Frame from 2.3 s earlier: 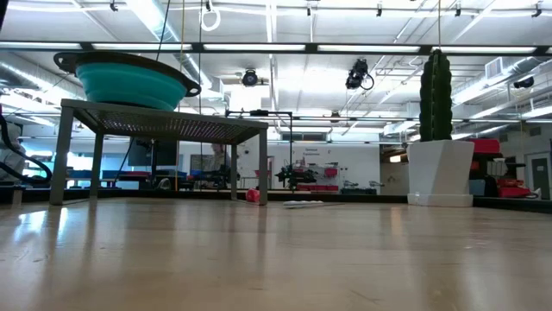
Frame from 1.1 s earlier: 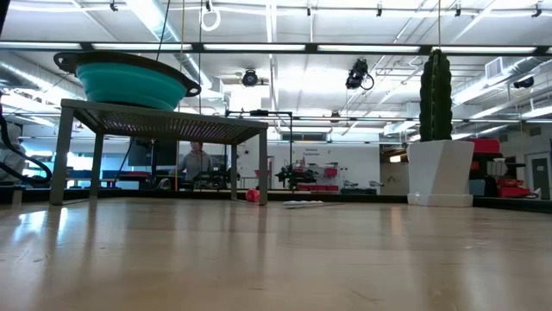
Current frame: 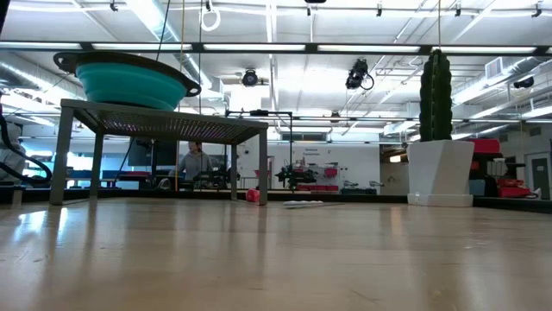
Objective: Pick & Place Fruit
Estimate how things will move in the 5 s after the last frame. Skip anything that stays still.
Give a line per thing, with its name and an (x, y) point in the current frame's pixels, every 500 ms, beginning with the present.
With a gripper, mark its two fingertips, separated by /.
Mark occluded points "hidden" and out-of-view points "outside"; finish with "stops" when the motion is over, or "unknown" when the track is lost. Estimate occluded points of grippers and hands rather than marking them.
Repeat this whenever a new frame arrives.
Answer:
brown kiwi: hidden hidden hidden (144, 15) (139, 28) (133, 45) (129, 58) stops
robot's left gripper: outside outside outside (144, 17)/(167, 18) (146, 17)/(172, 19) (171, 13)/outside (201, 25)/(219, 1) (201, 29)/(221, 12) (198, 12)/(218, 3) (190, 5)/outside (187, 6)/outside
robot's right gripper: outside outside outside outside/(420, 30) outside/(422, 32) (375, 62)/(379, 75) (329, 99)/(334, 103) (296, 131)/(302, 132) (268, 154)/(273, 157) (252, 150)/(258, 153) (257, 156)/(264, 159)

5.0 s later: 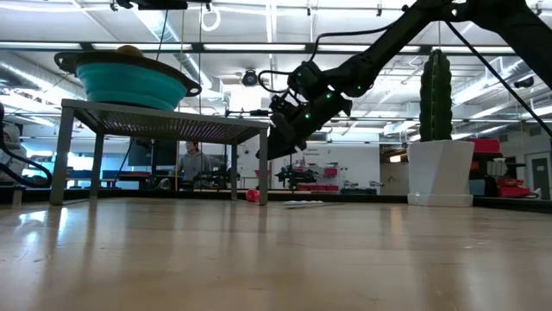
robot's left gripper: (187, 6)/outside (189, 11)/(213, 3) (189, 11)/outside (190, 12)/outside (196, 11)/outside (197, 13)/outside stops
robot's right gripper: (257, 156)/(264, 159) (251, 155)/(259, 160) (270, 174)/(278, 176) (287, 185)/(291, 185) (277, 166)/(282, 167) (252, 170)/(260, 171) (260, 172)/(268, 174) (271, 168)/(275, 170) (315, 182)/(312, 179) (300, 173)/(298, 171) (275, 164)/(276, 165)

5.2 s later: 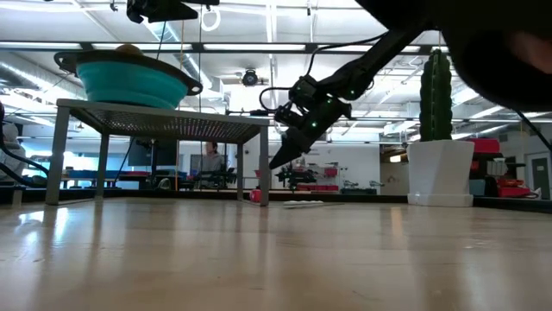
robot's left gripper: (198, 15)/(219, 1) (198, 15)/(219, 2) (207, 25)/(226, 8) (216, 36)/(234, 21) (233, 70)/(247, 61) (221, 105)/(238, 103) (221, 108)/(237, 107) (221, 109)/(236, 107) (236, 68)/(252, 65) (233, 53)/(250, 51) (233, 54)/(249, 52)
robot's right gripper: (270, 167)/(271, 167) (280, 163)/(281, 165) (297, 150)/(296, 158) (296, 144)/(293, 150) (300, 108)/(295, 117) (293, 128)/(291, 131) (310, 164)/(309, 165) (292, 150)/(294, 152) (280, 114)/(283, 122) (291, 140)/(293, 145) (274, 138)/(279, 142)

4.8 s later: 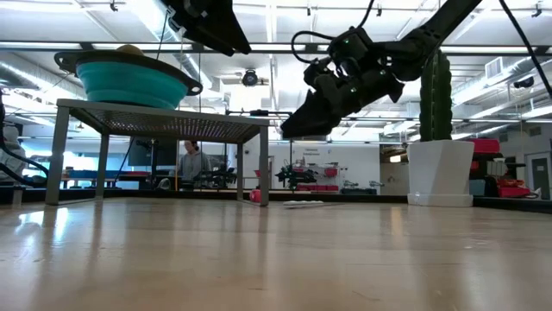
brown kiwi: (129, 57) (129, 57) (129, 57) (129, 57) (124, 56) (112, 51) (105, 48) stops
teal colander: (130, 81) (130, 81) (130, 81) (130, 81) (128, 80) (126, 75) (125, 72) stops
small red fruit: (256, 196) (256, 196) (256, 196) (256, 196) (257, 196) (264, 196) (274, 197) stops
robot's right gripper: (282, 128)/(284, 135) (269, 134)/(274, 138) (260, 140)/(267, 144) (259, 138)/(264, 142) (257, 137)/(259, 142) (251, 133)/(251, 137) (248, 123)/(246, 128) (268, 107)/(265, 113) (291, 148)/(293, 148) (282, 167)/(285, 168) (279, 181)/(281, 184)

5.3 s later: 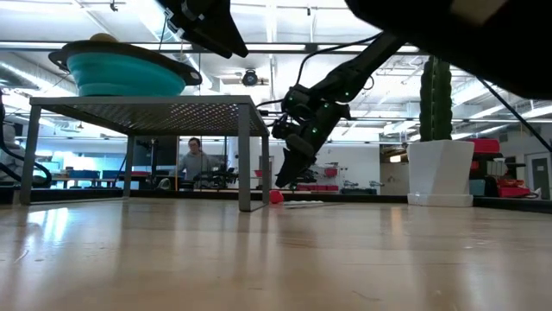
robot's right gripper: (277, 184)/(279, 186) (278, 196)/(280, 197) (271, 192)/(275, 193) (270, 192)/(274, 193) (279, 200)/(282, 199) (284, 202)/(286, 202) (294, 205)/(295, 204) (292, 191)/(293, 191) (309, 194)/(309, 193) (280, 182)/(281, 183) (273, 178)/(274, 178)

